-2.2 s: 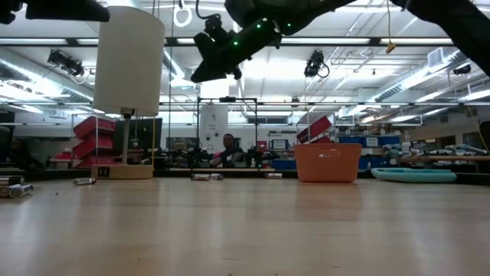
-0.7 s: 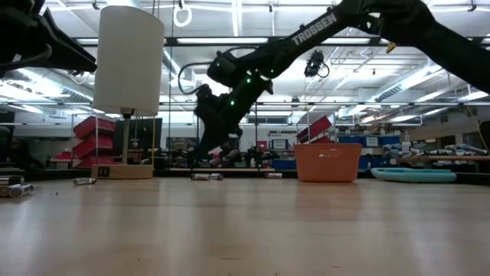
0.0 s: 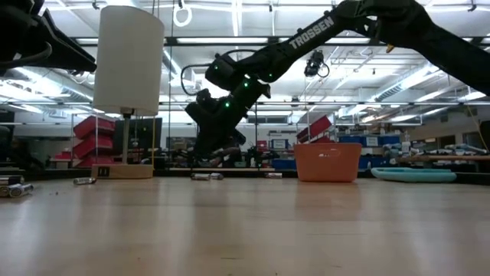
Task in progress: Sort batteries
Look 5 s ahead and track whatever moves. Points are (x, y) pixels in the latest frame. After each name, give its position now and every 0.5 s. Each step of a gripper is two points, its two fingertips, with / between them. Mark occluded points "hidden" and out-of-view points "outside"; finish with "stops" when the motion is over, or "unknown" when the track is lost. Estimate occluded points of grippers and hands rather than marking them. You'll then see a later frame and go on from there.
robot's left gripper: (94, 63)/(95, 69) (94, 63)/(95, 68) (99, 61)/(101, 66) (121, 59)/(122, 59) (130, 58)/(130, 58) (148, 95)/(148, 95) (120, 133)/(120, 133) (47, 142)/(47, 142) (34, 146)/(34, 146) (53, 153)/(53, 153) (29, 169)/(30, 170)
robot's right gripper: (194, 154)/(199, 155) (194, 158)/(200, 160) (194, 134)/(198, 136) (231, 138)/(231, 138) (229, 129)/(229, 129) (240, 77)/(240, 77) (257, 71)/(257, 71) (256, 77)/(256, 77) (249, 71)/(249, 71) stops

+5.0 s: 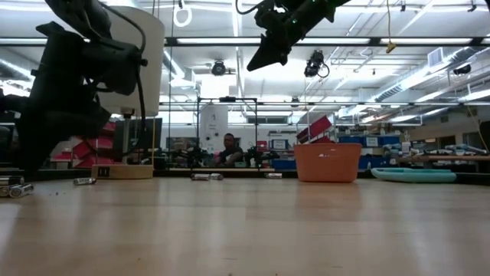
small silver and black battery: (84, 182) (84, 182) (84, 182) (84, 182) (84, 182) (84, 182) (81, 182) (62, 182) (46, 181) (44, 181) (49, 181)
robot's left gripper: (29, 169)/(30, 170) outside (6, 153)/(9, 158) (20, 162)/(27, 171) (13, 164)/(21, 175) (13, 165)/(21, 175) (11, 168)/(21, 178) outside/(2, 185) (1, 179)/(3, 190) (11, 182)/(10, 189) (16, 186)/(15, 192)
robot's right gripper: (248, 69)/(248, 69) (247, 74)/(247, 74) stops

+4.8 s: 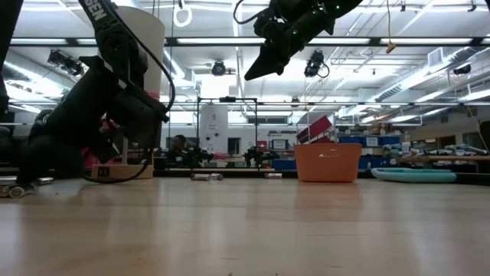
small silver and black battery: (43, 181) (58, 181) (101, 181) (154, 181) (201, 181) (237, 180) (264, 179) (291, 179) (296, 179) stops
silver and black battery: (21, 190) (21, 190) (34, 190) (50, 190) stops
silver and black battery: (8, 190) (8, 190) (18, 190) stops
silver and black battery: (10, 181) (13, 181) (72, 178) (96, 177) (100, 176) stops
robot's left gripper: (21, 184)/(19, 189) (19, 183)/(18, 185) (55, 173)/(55, 173) (87, 155)/(87, 155) (120, 126)/(120, 126) (116, 114)/(116, 114) (84, 106)/(84, 107) (88, 97)/(88, 97) (106, 76)/(106, 77) (108, 75)/(108, 75) (109, 73)/(109, 73)
robot's right gripper: (245, 78)/(245, 78) (248, 81)/(248, 81) (252, 92)/(252, 92) (250, 98)/(250, 98) (235, 93)/(235, 93) (229, 128)/(230, 129) (244, 151)/(246, 149) (231, 137)/(237, 138) (198, 142)/(204, 142) (197, 166)/(204, 166) (193, 156)/(201, 158)

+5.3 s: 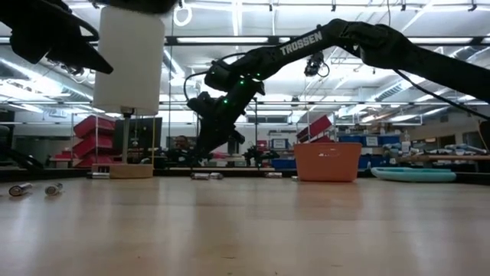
silver and black battery: (201, 177) (201, 177) (201, 177) (201, 177) (201, 177) (201, 177) (197, 177) (188, 178) (189, 177) (197, 177) (204, 177)
robot's left gripper: (111, 73)/(111, 73) (109, 74)/(109, 74) (131, 74)/(131, 74) (168, 96)/(168, 96) (208, 116)/(208, 116) (210, 156)/(210, 156) (204, 177)/(204, 177) (204, 161)/(204, 161) (173, 170)/(173, 170) (172, 104)/(172, 104) (147, 44)/(147, 44)
robot's right gripper: (195, 151)/(200, 154) (201, 152)/(201, 152) (221, 120)/(221, 120) (262, 80)/(262, 80) (279, 60)/(279, 60) (274, 58)/(274, 58) (274, 57)/(274, 57) (273, 58)/(273, 58) (264, 93)/(264, 93) (226, 116)/(226, 116) (204, 141)/(204, 141)

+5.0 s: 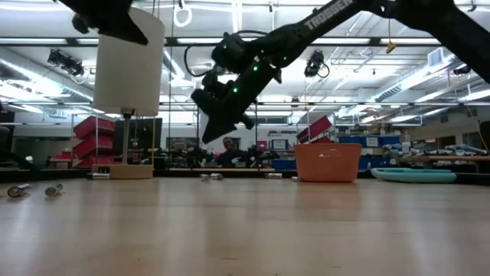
silver and black battery: (204, 177) (211, 177) (217, 177) stops
robot's left gripper: (147, 44)/(147, 44) (137, 29)/(137, 29) (137, 33)/(137, 33) (135, 37)/(135, 37) (135, 43)/(135, 43) (134, 50)/(134, 50) (136, 53)/(136, 53) (183, 84)/(183, 84) (226, 118)/(226, 118) (225, 128)/(225, 128) (219, 156)/(219, 156)
robot's right gripper: (204, 141)/(204, 141) (203, 154)/(207, 155) (211, 151)/(219, 155) (213, 155)/(222, 160) (212, 165)/(221, 169) (213, 163)/(221, 166) (197, 123)/(201, 126) (223, 47)/(223, 47) (248, 61)/(248, 61) (257, 79)/(257, 79) (259, 83)/(259, 83)

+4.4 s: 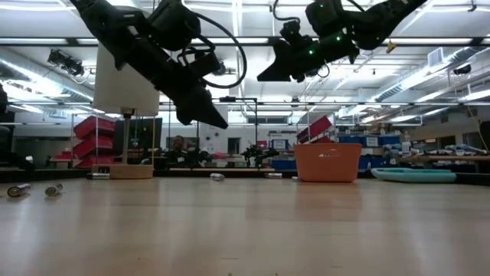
silver and black battery: (217, 177) (217, 177) (217, 177) (217, 177) (216, 177) (215, 177) (214, 177) (214, 144) (216, 88) (217, 54) hidden
robot's left gripper: (226, 126)/(226, 126) (221, 146)/(221, 146) (228, 158)/(230, 157) (211, 167)/(224, 163) (211, 177)/(224, 172) (207, 184)/(220, 181) (208, 186)/(210, 186) (214, 157)/(216, 157) (219, 90)/(220, 89) (207, 15)/(207, 13) outside
robot's right gripper: (256, 79)/(256, 79) (259, 83)/(259, 83) (260, 86)/(260, 86) (258, 86)/(258, 86) (257, 87)/(257, 87) (257, 89)/(257, 89) (257, 89)/(257, 89) (265, 95)/(265, 95) (260, 64)/(260, 64) (240, 0)/(240, 0) outside

